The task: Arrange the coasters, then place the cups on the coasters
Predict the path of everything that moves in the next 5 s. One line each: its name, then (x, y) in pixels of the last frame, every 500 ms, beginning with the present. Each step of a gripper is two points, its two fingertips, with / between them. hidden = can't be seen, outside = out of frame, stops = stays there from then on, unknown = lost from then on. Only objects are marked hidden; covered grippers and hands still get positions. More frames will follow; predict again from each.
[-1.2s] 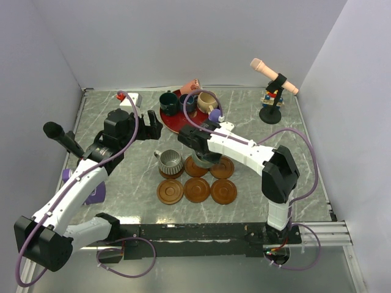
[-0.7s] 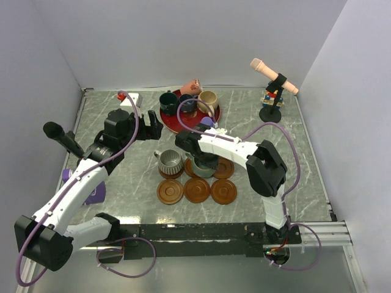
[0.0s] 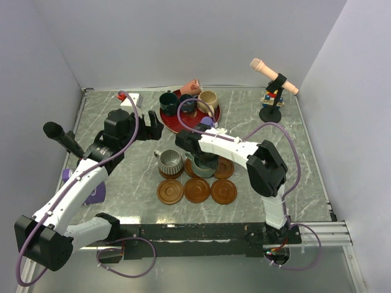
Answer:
purple microphone on stand: (206, 128) (209, 129) (212, 130) (215, 131) (219, 133) (222, 134) (225, 135) (228, 136) (231, 138) (235, 139) (238, 140)
robot's left gripper: (142, 123)/(163, 125) (142, 123)/(163, 125) (143, 124)/(163, 126) (143, 124)/(163, 126) (144, 125)/(164, 127) (125, 120)/(145, 119) (118, 119)/(138, 116) stops
robot's right gripper: (216, 167)/(217, 167) (213, 164)/(224, 168) (212, 160)/(227, 165) (225, 167)/(242, 171) (214, 170)/(231, 170) (176, 168)/(192, 159) (173, 154)/(188, 146) (173, 139)/(188, 133) (179, 139)/(193, 134) (186, 145)/(199, 140) (188, 145)/(202, 141)

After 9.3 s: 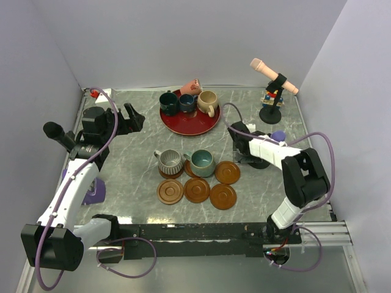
robot's right gripper: (242, 161)/(257, 161) (227, 164)/(243, 163) (234, 175)/(247, 178) (232, 173)/(243, 177) (229, 172)/(238, 174) (227, 170)/(236, 173) (225, 169)/(234, 171) (227, 161)/(240, 166) (230, 202)/(245, 204) (228, 214)/(240, 215) (226, 213)/(237, 213)

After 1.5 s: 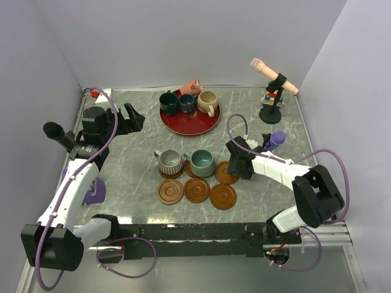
robot's right gripper: (231, 173)/(242, 177) (229, 171)/(238, 174) (227, 170)/(236, 173) (225, 169)/(234, 171) (228, 161)/(241, 166) (230, 205)/(245, 206) (228, 213)/(239, 215) (226, 212)/(237, 213) (226, 210)/(236, 211) (225, 207)/(235, 208) (223, 203)/(238, 204)

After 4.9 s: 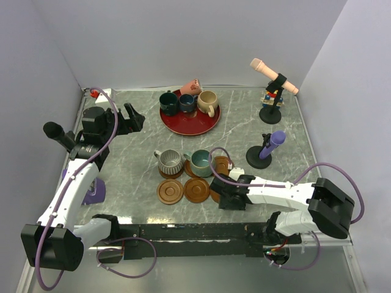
robot's right gripper: (224, 206)/(236, 207) (217, 187)/(232, 188) (210, 156)/(222, 155) (212, 160)/(220, 159) (215, 161)/(217, 160) (218, 161)/(218, 161) (215, 159)/(215, 159) (213, 161)/(214, 161) (210, 160)/(211, 160) (210, 160)/(211, 160) (202, 159)/(215, 157)

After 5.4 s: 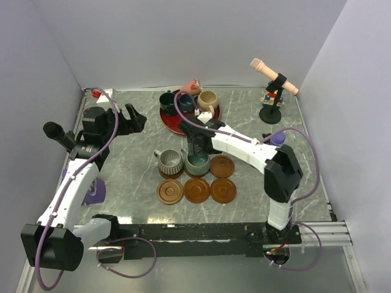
beige mug: (208, 103) (208, 103) (208, 103) (208, 103) (207, 104) (208, 109) (208, 113) (206, 116) (205, 126) (204, 138) (204, 140)
robot's left gripper: (126, 119)/(145, 118) (130, 119)/(148, 117) (175, 103)/(191, 101) (195, 106)/(208, 101) (198, 107)/(208, 103) (197, 114)/(201, 113) (200, 114)/(200, 114) (202, 108)/(202, 108) (193, 125)/(193, 125) (198, 131)/(198, 131) (197, 132)/(197, 132)
robot's right gripper: (198, 153)/(215, 151) (199, 137)/(218, 136) (212, 124)/(230, 123) (220, 131)/(238, 131) (219, 139)/(236, 139) (218, 141)/(235, 140) (218, 142)/(235, 141) (224, 134)/(243, 133) (219, 125)/(236, 124) (209, 129)/(224, 128) (211, 132)/(225, 132)

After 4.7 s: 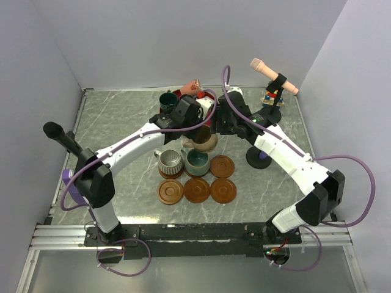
beige mug: (203, 139) (205, 141) (207, 142) (212, 139) (217, 141) (217, 145) (216, 150) (215, 158) (214, 167) (213, 173) (215, 171)
robot's left gripper: (197, 131)/(197, 131) (198, 133)/(198, 133) (201, 133)/(201, 133) (202, 124)/(211, 129) (188, 111)/(207, 124) (198, 133)/(208, 151) (201, 147)/(204, 153) (203, 154)/(203, 156) (199, 164)/(199, 167) (200, 169)/(200, 171) (199, 167)/(199, 170)
robot's right gripper: (211, 128)/(225, 128) (210, 135)/(223, 136) (214, 137)/(221, 138) (223, 139)/(225, 139) (234, 141)/(235, 141) (228, 146)/(230, 146) (226, 149)/(227, 149) (225, 152)/(227, 152) (217, 158)/(227, 154) (213, 166)/(219, 162) (218, 164)/(218, 164)

